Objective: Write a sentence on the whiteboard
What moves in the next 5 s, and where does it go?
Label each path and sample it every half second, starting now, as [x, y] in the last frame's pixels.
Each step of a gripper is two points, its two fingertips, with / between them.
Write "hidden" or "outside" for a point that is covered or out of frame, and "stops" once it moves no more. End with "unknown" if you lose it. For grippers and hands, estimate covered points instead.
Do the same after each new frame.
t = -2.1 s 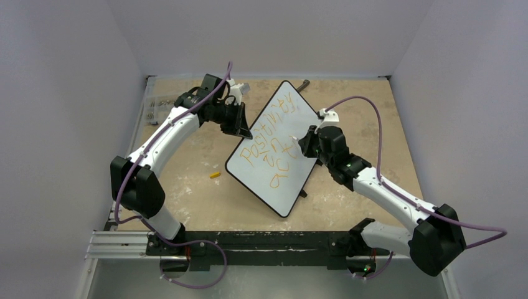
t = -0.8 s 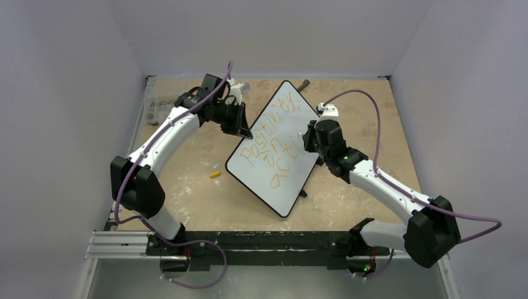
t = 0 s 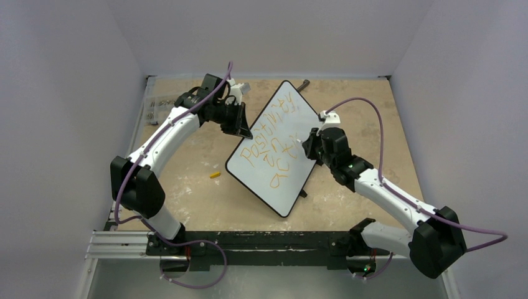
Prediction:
white marker pen: [310, 146] [315, 150] [314, 142] [312, 139] [310, 139] [316, 137] [314, 131] [316, 133] [320, 138] [318, 133] [316, 127]
robot's right gripper: [304, 144]/[306, 144] [308, 148]/[310, 148] [309, 139]/[311, 139] [305, 136]/[307, 136] [303, 136]/[304, 135] [310, 134]/[312, 134] [309, 125]/[311, 125] [309, 127]/[311, 127] [313, 137]/[315, 138] [312, 134]/[314, 134] [309, 125]/[311, 125]

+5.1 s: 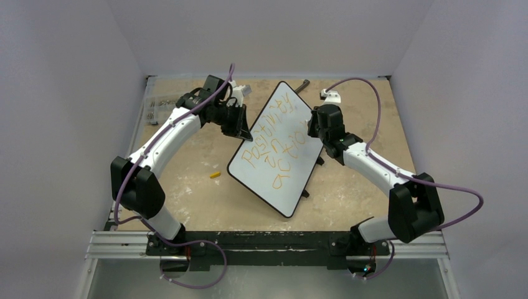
white marker pen: [316, 126] [320, 124] [323, 127] [327, 131] [331, 134] [333, 137] [334, 139] stops
robot's left gripper: [251, 139]/[251, 139] [251, 139]/[251, 139] [250, 139]/[251, 139] [252, 139]/[252, 139] [252, 138]/[253, 139] [247, 140]/[251, 141] [246, 143]/[254, 145] [229, 135]/[246, 141] [226, 148]/[238, 150] [244, 144]/[247, 144] [258, 145]/[262, 146]
robot's right gripper: [309, 124]/[311, 124] [313, 120]/[315, 120] [316, 127]/[318, 127] [319, 132]/[321, 132] [323, 129]/[325, 129] [326, 134]/[328, 135] stops

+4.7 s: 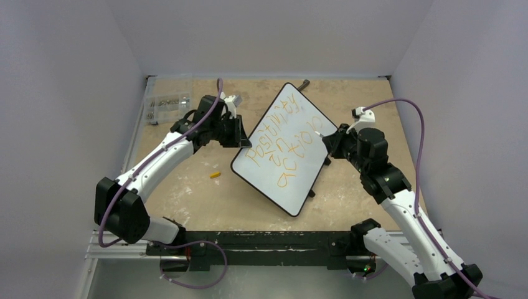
white marker pen: [332, 142] [333, 142] [334, 142] [335, 140] [336, 140] [335, 140] [336, 140] [333, 141] [321, 139] [296, 136] [268, 144]
orange marker cap: [215, 175] [215, 175] [215, 175] [215, 175] [215, 175] [217, 176] [221, 178] [222, 173] [222, 160] [222, 138] [218, 132]
robot's left gripper: [248, 144]/[251, 144] [253, 148]/[263, 149] [216, 149]/[233, 154] [201, 165]/[217, 169] [209, 168]/[224, 169] [213, 174]/[228, 172] [217, 179]/[227, 176] [223, 176]/[224, 176] [222, 159]/[222, 159] [223, 141]/[224, 140] [218, 132]/[218, 131]
robot's right gripper: [325, 138]/[327, 138] [326, 139]/[327, 139] [327, 138]/[329, 138] [330, 136]/[332, 136] [330, 136]/[332, 136] [330, 136]/[332, 136] [330, 136]/[332, 136] [332, 138]/[334, 138] [319, 136]/[321, 135] [299, 134]/[300, 133] [270, 143]/[271, 141]

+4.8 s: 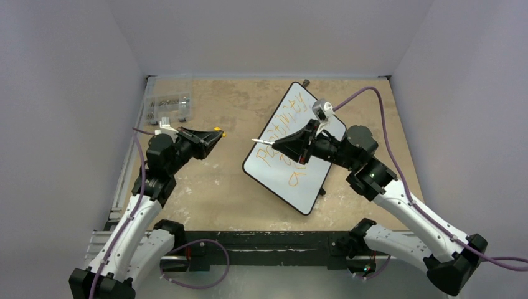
white marker pen: [275, 145] [255, 142] [242, 141] [237, 140] [235, 140] [233, 139] [229, 136] [226, 133] [219, 128] [212, 120] [211, 120]
orange marker cap: [219, 131] [214, 132] [211, 133] [211, 133] [211, 133] [210, 132] [208, 129] [205, 126] [198, 118] [192, 112] [190, 113]
robot's left gripper: [221, 133]/[221, 132] [213, 133]/[213, 132] [212, 134]/[212, 134] [212, 134]/[212, 133] [212, 134]/[212, 133] [213, 134]/[213, 133] [211, 132]/[211, 131] [208, 131]/[208, 130] [201, 119]/[201, 118] [197, 115]/[197, 114] [198, 118]/[197, 116]
robot's right gripper: [274, 143]/[275, 142] [251, 143]/[252, 142] [239, 140]/[241, 139] [237, 139]/[238, 138] [235, 140]/[236, 139] [233, 139]/[235, 138] [224, 136]/[225, 135] [218, 135]/[219, 134] [208, 123]/[210, 123] [204, 118]/[206, 118] [205, 119]/[207, 118]

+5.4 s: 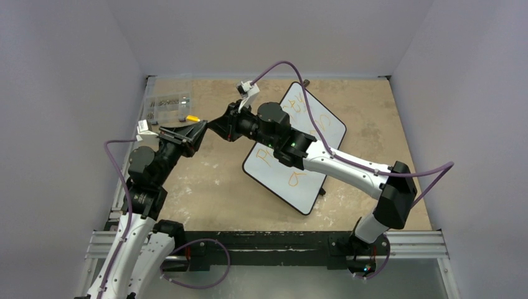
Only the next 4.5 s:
white marker pen: [212, 124] [215, 128] [214, 131] [213, 134] [208, 142] [205, 160] [215, 184] [221, 185] stops
orange marker cap: [193, 118] [197, 121] [196, 125] [195, 128] [191, 134] [192, 149] [209, 172] [217, 172] stops
robot's left gripper: [207, 125]/[207, 122] [211, 128]/[210, 125] [213, 130]/[212, 126] [212, 127]/[212, 126] [205, 138]/[205, 136] [206, 161]/[207, 160] [212, 181]/[214, 181] [204, 187]/[225, 176] [195, 167]/[218, 158] [171, 157]/[198, 155]
robot's right gripper: [208, 124]/[209, 123] [213, 127]/[214, 126] [213, 131]/[214, 130] [212, 133]/[215, 131] [221, 136]/[241, 122] [250, 140]/[274, 129] [272, 148]/[297, 139] [277, 149]/[303, 140] [293, 146]/[319, 138] [315, 152]/[340, 151]

